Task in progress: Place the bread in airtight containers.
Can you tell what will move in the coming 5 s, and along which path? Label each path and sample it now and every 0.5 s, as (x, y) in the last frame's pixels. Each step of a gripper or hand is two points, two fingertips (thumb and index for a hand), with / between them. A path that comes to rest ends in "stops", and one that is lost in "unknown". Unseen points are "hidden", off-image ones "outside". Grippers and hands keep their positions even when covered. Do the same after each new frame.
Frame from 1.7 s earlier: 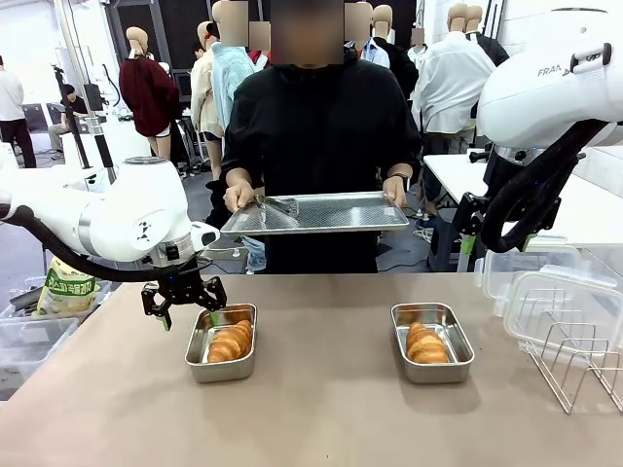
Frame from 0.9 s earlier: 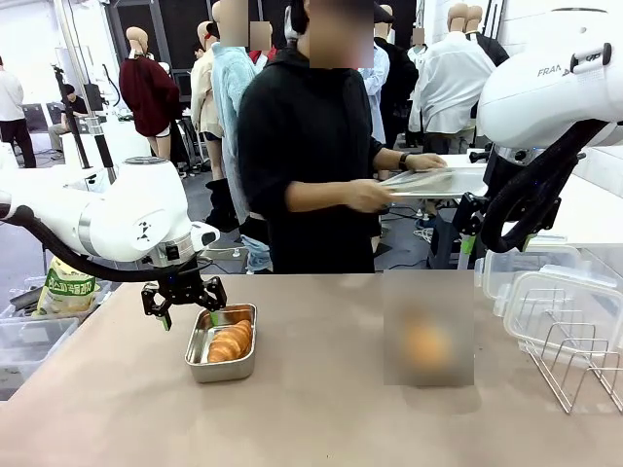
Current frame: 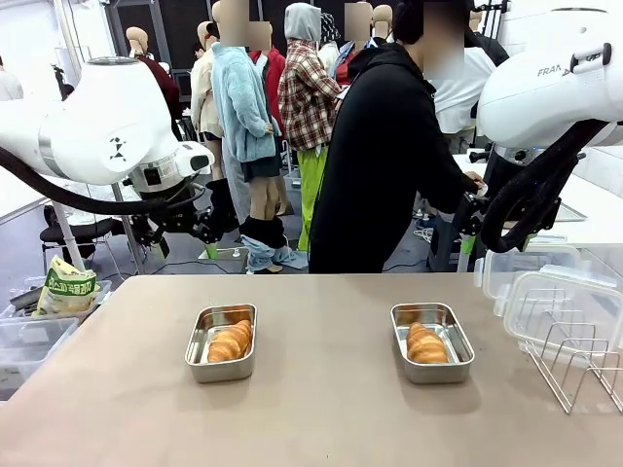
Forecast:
hand on the left: (483, 181)/(483, 189) (349, 248)/(344, 259) (270, 278)/(263, 290) (276, 279)/(271, 291) (271, 281)/(266, 292) (265, 281)/(261, 292) stops
hand on the right: (497, 177)/(511, 181) (420, 238)/(427, 243) (398, 268)/(405, 274) (391, 270)/(398, 281) (382, 271)/(386, 283) (377, 274)/(382, 285) stops
robot's right gripper: (517, 251)/(467, 252) (553, 240)/(508, 253) (597, 232)/(567, 247) (589, 222)/(577, 242) (588, 222)/(577, 243) (585, 226)/(584, 249) (573, 241)/(581, 263) (566, 258)/(576, 278) (560, 272)/(572, 290) (549, 281)/(561, 298) (550, 287)/(559, 300)

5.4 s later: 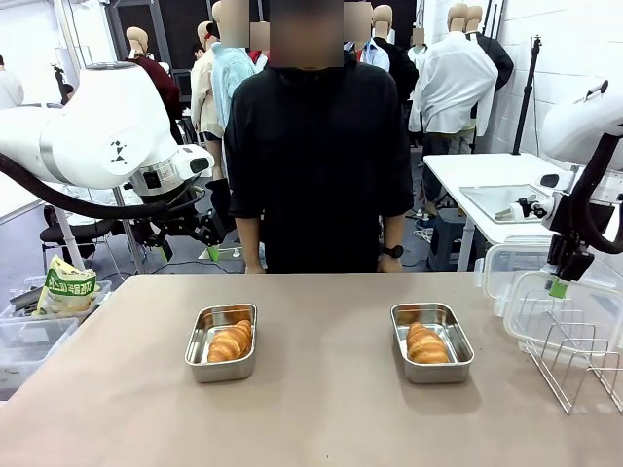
clear plastic lid: (566, 313) (565, 313) (562, 297) (559, 264) (548, 228) (496, 188) (445, 149) (424, 134) stops
hand on the left: (265, 281)/(260, 292) (269, 281)/(264, 292) (272, 281)/(268, 292) (274, 281)/(269, 292) (274, 281)/(269, 292) (277, 281)/(272, 292) (279, 281)/(274, 292) (289, 277)/(283, 288) (329, 198)/(331, 213) (374, 141)/(377, 160) (390, 125)/(393, 145)
hand on the right: (378, 274)/(384, 286) (381, 275)/(387, 287) (384, 275)/(390, 287) (385, 275)/(390, 287) (385, 274)/(390, 286) (385, 273)/(391, 285) (385, 273)/(391, 284) (388, 271)/(395, 281) (440, 172)/(454, 170) (457, 124)/(479, 122) (458, 115)/(482, 116)
robot's right gripper: (551, 292)/(555, 298) (555, 297)/(556, 298) (552, 282)/(553, 284) (555, 247)/(557, 248) (534, 195)/(537, 197) (450, 120)/(453, 123) (422, 122)/(425, 126) stops

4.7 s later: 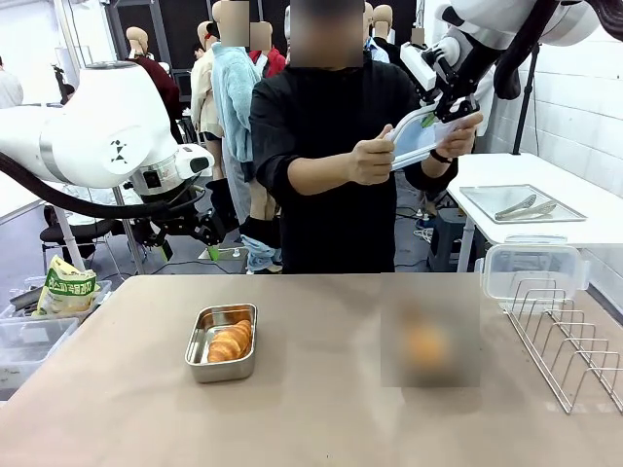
clear plastic lid: (424, 135) (423, 135) (423, 134) (422, 133) (418, 135) (414, 137) (412, 139) (389, 230) (433, 332) stops
hand on the left: (390, 125)/(393, 146) (390, 125)/(393, 145) (390, 124)/(392, 143) (387, 124)/(391, 144) (385, 127)/(389, 146) (384, 129)/(386, 149) (383, 132)/(386, 152) (368, 230)/(353, 244) (407, 330)/(386, 356) (411, 333)/(397, 359) (426, 327)/(421, 355)
hand on the right: (458, 116)/(482, 117) (458, 115)/(482, 116) (457, 114)/(480, 115) (455, 115)/(478, 116) (451, 119)/(470, 124) (446, 124)/(461, 133) (444, 125)/(459, 135) (394, 210)/(418, 216) (458, 321)/(480, 337) (447, 319)/(466, 332) (413, 299)/(440, 317)
robot's right gripper: (421, 123)/(424, 127) (421, 122)/(424, 126) (421, 121)/(424, 125) (413, 110)/(427, 127) (413, 103)/(440, 136) (413, 106)/(441, 138) (413, 104)/(441, 137) (413, 104)/(441, 137) (460, 102)/(493, 130) (520, 131)/(553, 151) (520, 169)/(544, 186)

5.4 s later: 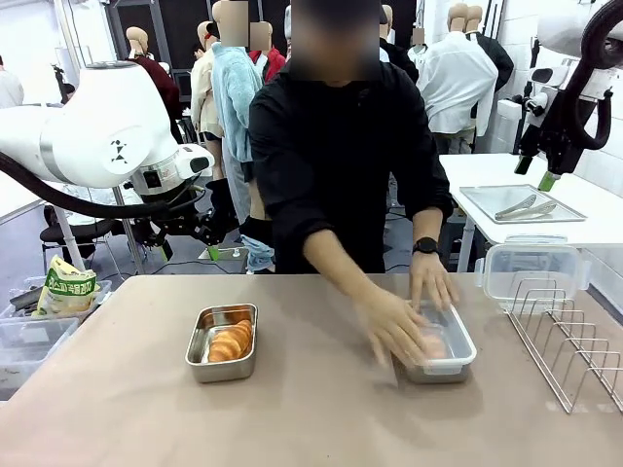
hand on the left: (429, 324)/(427, 358) (278, 268)/(263, 273) (266, 271)/(257, 278) (277, 280)/(271, 290) (270, 281)/(265, 292) stops
hand on the right: (416, 309)/(439, 309) (393, 270)/(401, 279) (397, 271)/(403, 283) (392, 273)/(398, 284) (382, 275)/(387, 286) (377, 276)/(382, 288) stops
robot's right gripper: (521, 176)/(541, 191) (517, 191)/(538, 205) (522, 194)/(542, 207) (522, 191)/(542, 206) (529, 209)/(549, 222) (528, 227)/(545, 240) (523, 233)/(542, 245) (521, 245)/(540, 259) (517, 255)/(535, 268) (525, 264)/(536, 271) (529, 269)/(531, 270)

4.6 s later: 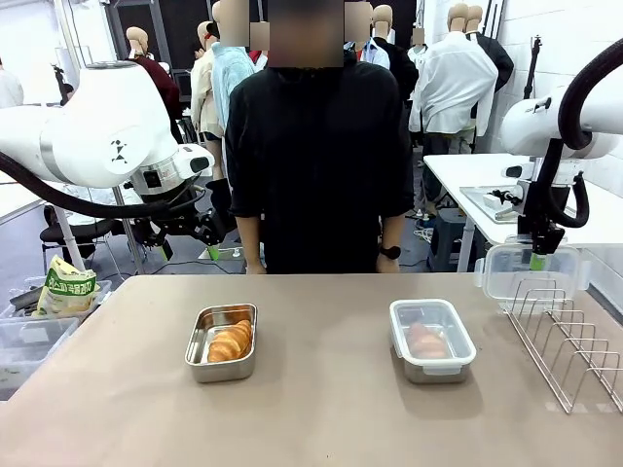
clear plastic lid: (532, 271) (532, 273) (531, 236) (530, 198) (482, 161) (419, 132) (418, 129) (416, 127) stops
hand on the left: (266, 282)/(261, 293) (267, 282)/(262, 293) (268, 282)/(263, 293) (268, 282)/(263, 293) (270, 281)/(265, 292) (274, 279)/(269, 291) (282, 273)/(277, 285) (289, 267)/(284, 280) (356, 174)/(362, 196) (402, 114)/(409, 139) (404, 113)/(407, 135)
hand on the right: (378, 275)/(383, 287) (377, 275)/(382, 287) (377, 275)/(382, 287) (377, 275)/(382, 286) (378, 274)/(383, 285) (379, 271)/(384, 283) (379, 263)/(384, 275) (379, 256)/(383, 267) (409, 172)/(423, 179) (430, 118)/(452, 121) (430, 116)/(454, 119)
robot's right gripper: (526, 266)/(535, 272) (530, 269)/(531, 270) (533, 261)/(534, 262) (542, 194)/(544, 195) (467, 141)/(470, 143) (422, 124)/(425, 126) (424, 119)/(426, 121) stops

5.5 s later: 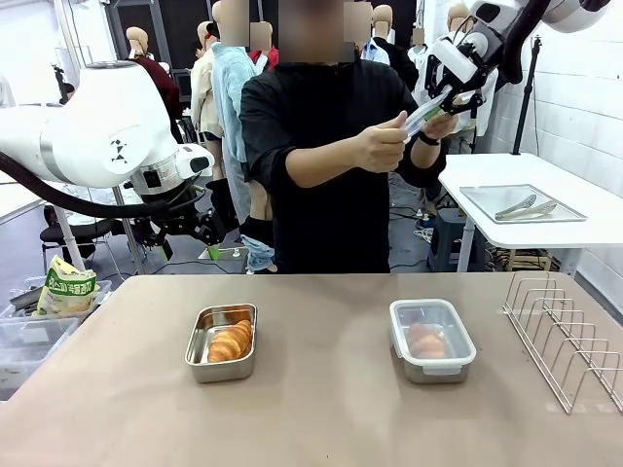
clear plastic lid: (415, 124) (416, 123) (416, 123) (416, 123) (405, 139) (275, 260) (227, 319) (225, 333) stops
hand on the left: (405, 112)/(407, 134) (403, 116)/(405, 137) (401, 117)/(403, 138) (401, 117)/(404, 138) (375, 133)/(386, 160) (251, 256)/(233, 271) (201, 313)/(185, 325) (209, 324)/(190, 330) (234, 302)/(198, 320) (258, 278)/(220, 303) (276, 272)/(265, 280)
hand on the right: (430, 116)/(454, 119) (429, 115)/(453, 119) (429, 113)/(455, 108) (429, 113)/(455, 108) (417, 126)/(439, 130) (299, 231)/(314, 260) (259, 305)/(269, 327) (238, 331)/(243, 355) (244, 329)/(245, 353) (321, 291)/(328, 312) (399, 270)/(405, 280)
robot's right gripper: (421, 117)/(425, 121) (413, 107)/(434, 127) (411, 99)/(442, 129) stops

